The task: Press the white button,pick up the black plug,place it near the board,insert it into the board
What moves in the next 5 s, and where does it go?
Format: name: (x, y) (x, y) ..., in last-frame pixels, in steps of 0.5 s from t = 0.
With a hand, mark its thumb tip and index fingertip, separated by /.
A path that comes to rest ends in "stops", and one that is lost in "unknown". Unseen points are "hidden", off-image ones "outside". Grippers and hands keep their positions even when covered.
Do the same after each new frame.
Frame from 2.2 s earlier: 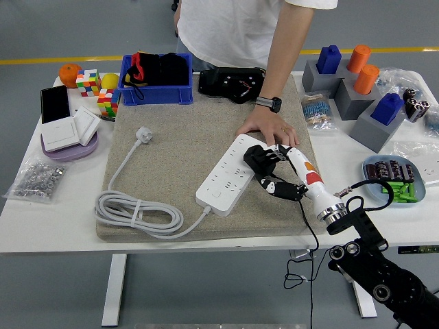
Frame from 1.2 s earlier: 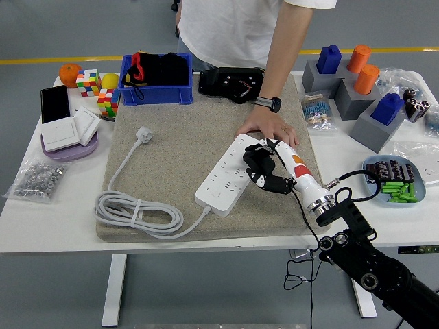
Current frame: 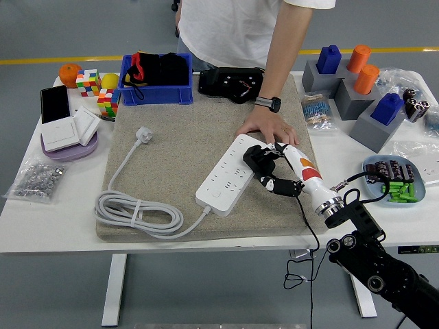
black and white robot hand: (258, 175)/(252, 155) (253, 170)/(250, 151) (256, 169)/(249, 151) (245, 168)/(245, 146) (241, 167)/(240, 145) (238, 154)/(235, 133) (268, 139)/(267, 117) (337, 149)/(341, 128) (382, 164)/(392, 144) (402, 179)/(415, 161) (403, 186)/(421, 167)
human hand on the right: (235, 136)/(272, 153) (235, 136)/(271, 153) (235, 136)/(271, 154) (234, 136)/(270, 153) (233, 136)/(270, 153) (234, 136)/(270, 153) (235, 136)/(271, 154) (238, 134)/(271, 154) (216, 103)/(238, 121) (143, 34)/(152, 41) outside

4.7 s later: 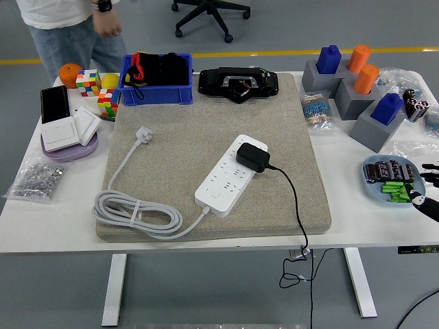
black and white robot hand: (406, 184)/(422, 166) (401, 187)/(420, 167) (397, 184)/(419, 164) (397, 173)/(419, 154) (396, 158)/(418, 143) (394, 151)/(418, 132) (399, 145)/(414, 127) (400, 145)/(412, 128) (401, 146)/(412, 131) (400, 147)/(411, 132) (399, 148)/(409, 133)

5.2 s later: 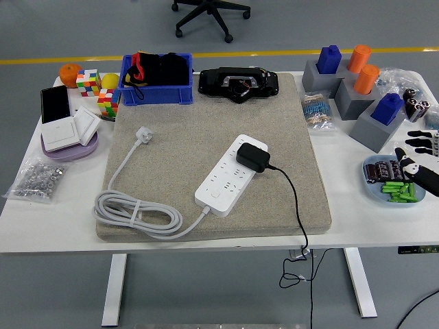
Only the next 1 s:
black and white robot hand: (397, 149)/(407, 134) (393, 151)/(403, 136) (389, 151)/(399, 136)

